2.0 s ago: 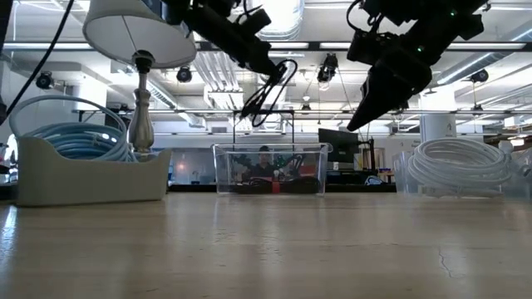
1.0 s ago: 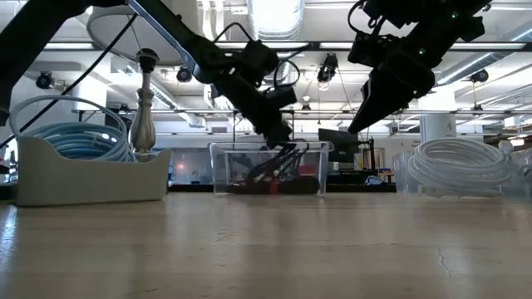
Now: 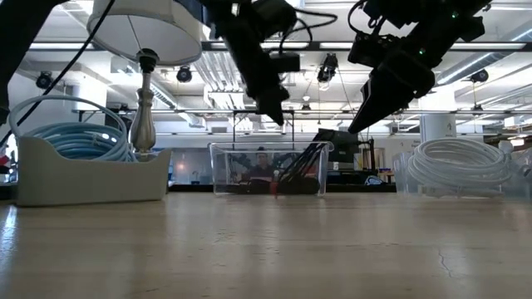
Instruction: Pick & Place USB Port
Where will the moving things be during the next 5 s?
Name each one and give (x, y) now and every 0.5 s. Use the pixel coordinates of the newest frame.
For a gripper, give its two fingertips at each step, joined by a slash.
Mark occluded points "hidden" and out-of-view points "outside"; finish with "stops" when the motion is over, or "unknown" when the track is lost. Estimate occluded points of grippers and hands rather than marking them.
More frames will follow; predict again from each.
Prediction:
black USB cable: (300, 163) (300, 163) (298, 164) (289, 168) stops
robot's left gripper: (275, 118)/(278, 123) (263, 64)/(266, 65) (229, 24)/(231, 21) (224, 24)/(226, 22) (222, 21)/(223, 19) (182, 11)/(179, 5) (148, 25)/(144, 17) (136, 45)/(132, 38) (128, 45)/(123, 39) (128, 69)/(122, 66) (128, 74)/(122, 71)
robot's right gripper: (352, 132)/(350, 132) (342, 113)/(345, 112) (329, 132)/(332, 131) (300, 143)/(303, 143) (301, 105)/(303, 105) (346, 30)/(345, 31) (384, 28)/(383, 30) (391, 48)/(389, 50) (398, 58)/(396, 59) stops

